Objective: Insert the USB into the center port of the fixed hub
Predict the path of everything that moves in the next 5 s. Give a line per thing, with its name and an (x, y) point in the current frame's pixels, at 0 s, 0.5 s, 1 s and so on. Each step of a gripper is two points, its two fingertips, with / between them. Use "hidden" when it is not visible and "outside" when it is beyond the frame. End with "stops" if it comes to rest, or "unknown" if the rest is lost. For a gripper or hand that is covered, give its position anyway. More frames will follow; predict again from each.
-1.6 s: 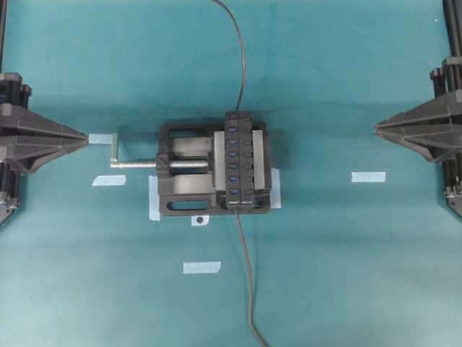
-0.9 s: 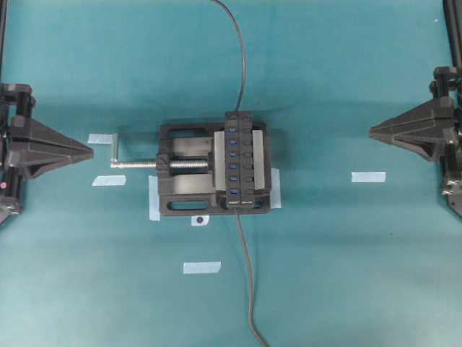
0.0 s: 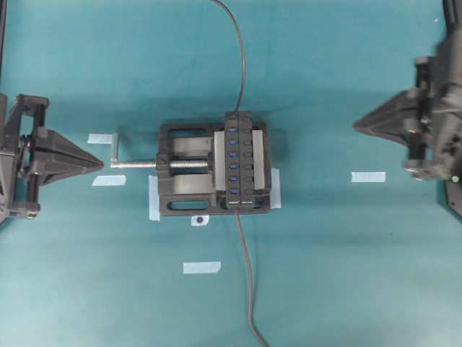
robot's left gripper: (95, 154)/(95, 156) (99, 161)/(99, 163) (99, 162)/(99, 163) (100, 162)/(100, 164) (101, 163)/(101, 165) (101, 163)/(100, 165) (100, 163)/(100, 165) stops
robot's right gripper: (361, 128)/(361, 128) (336, 112)/(336, 112) (299, 109)/(299, 109) (273, 112)/(273, 112) (258, 113)/(258, 113) (251, 115)/(251, 115) (245, 115)/(245, 115) (241, 128)/(244, 102) (233, 135)/(238, 95) (227, 132)/(232, 94) (228, 129)/(232, 95)

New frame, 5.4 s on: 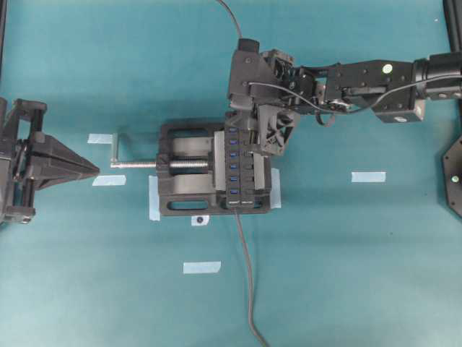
black USB plug with cable: (235, 115) (235, 115) (234, 115) (232, 113) (232, 110) (232, 111) (232, 116) (232, 122) (232, 127) (231, 131) (230, 138)
robot's right gripper: (229, 122)/(232, 102) (231, 115)/(231, 109) (230, 115)/(231, 110) (228, 113)/(229, 108) (232, 110)/(233, 105) (231, 112)/(231, 107) (230, 116)/(230, 111) (228, 119)/(229, 114) (230, 127)/(230, 121) (229, 133)/(230, 128) (229, 138)/(230, 132)

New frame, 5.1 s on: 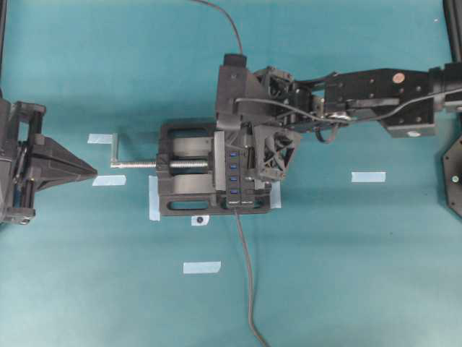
black USB plug with cable: (230, 140) (230, 144) (230, 148) (230, 150) stops
robot's right gripper: (229, 140)/(230, 135) (229, 146)/(229, 141) (229, 147)/(230, 142) (229, 149)/(229, 144) (229, 150)/(230, 145) (230, 152)/(230, 147) (233, 154)/(234, 149) (235, 155)/(235, 150) (236, 157)/(237, 152) (234, 160)/(235, 148) (235, 169)/(236, 142)

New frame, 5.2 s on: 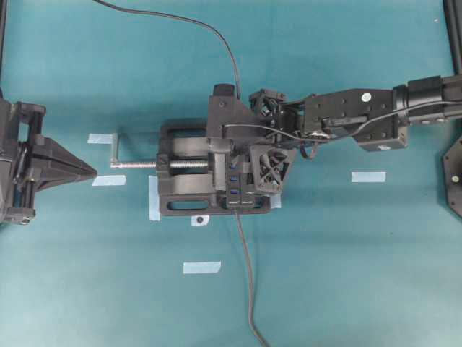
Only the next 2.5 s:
robot's right gripper: (235, 169)/(236, 141) (233, 167)/(235, 139) (232, 165)/(234, 136) (240, 163)/(241, 134) (247, 162)/(249, 133) (251, 161)/(252, 131)

